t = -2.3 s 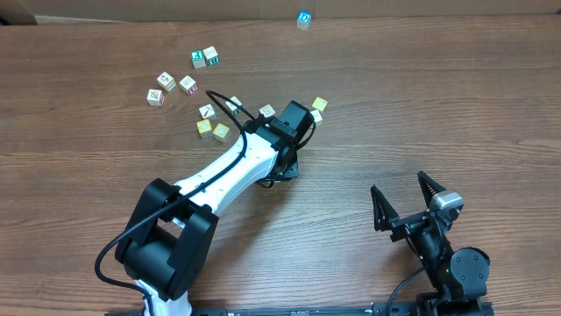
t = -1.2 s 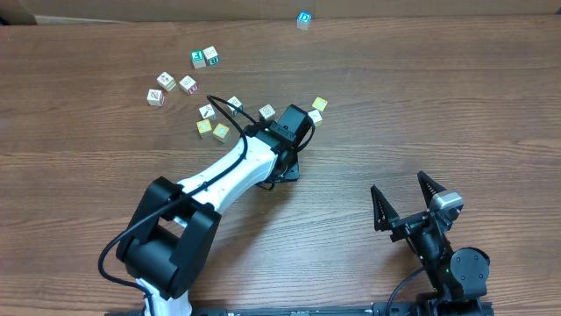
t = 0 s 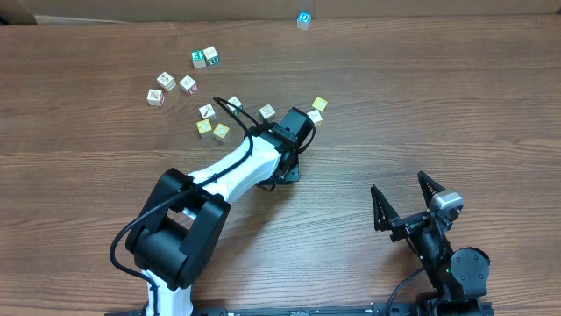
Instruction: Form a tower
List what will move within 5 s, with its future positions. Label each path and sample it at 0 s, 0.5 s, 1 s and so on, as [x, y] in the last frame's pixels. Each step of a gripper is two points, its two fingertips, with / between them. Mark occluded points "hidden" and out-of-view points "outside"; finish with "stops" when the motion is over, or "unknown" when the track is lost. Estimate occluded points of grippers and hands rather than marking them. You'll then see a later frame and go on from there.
white wooden letter block: [267, 113] [267, 113] hidden hidden [267, 113] [267, 114] [266, 114] [265, 116] [263, 120] [259, 128] [259, 128]
robot's left gripper: [271, 177]/[281, 176] [264, 177]/[288, 176] [265, 139]/[295, 140] [248, 124]/[277, 122] [247, 83]/[269, 81] [255, 92]/[279, 89] [257, 107]/[277, 107] [259, 113]/[272, 113] [258, 118]/[269, 118] [251, 129]/[267, 129] [253, 130]/[265, 129]

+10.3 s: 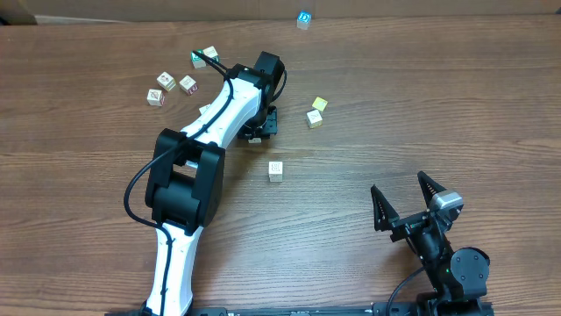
robot's left gripper: [250, 136]/[259, 136] [251, 136]/[258, 136] [248, 137]/[261, 137] [250, 137]/[259, 137] [249, 137]/[262, 138] [252, 138]/[263, 138] [250, 138]/[265, 138] [252, 139]/[262, 139] [253, 137]/[261, 137] [248, 121]/[256, 121] [253, 117]/[262, 116]

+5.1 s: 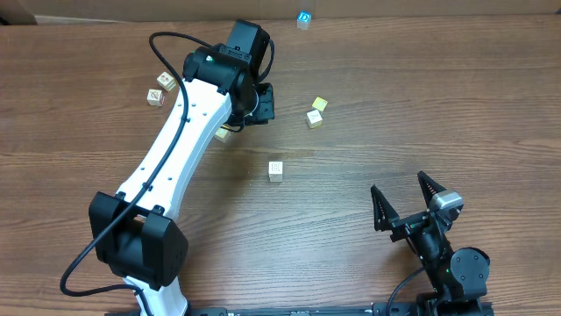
robot's left gripper: [253, 117]/[262, 116] [254, 118]/[263, 117] [265, 125]/[273, 124] [277, 140]/[286, 140] [281, 146]/[290, 146] [285, 149]/[294, 149] [285, 149]/[294, 149] [286, 153]/[295, 153] [288, 154]/[297, 154] [288, 154]/[296, 154] [291, 156]/[300, 157]

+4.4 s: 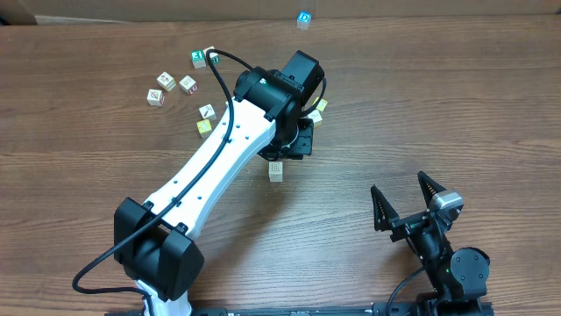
robot's left gripper: [288, 154]/[296, 154] [291, 156]/[300, 156] [282, 158]/[291, 157] [276, 163]/[285, 163] stops

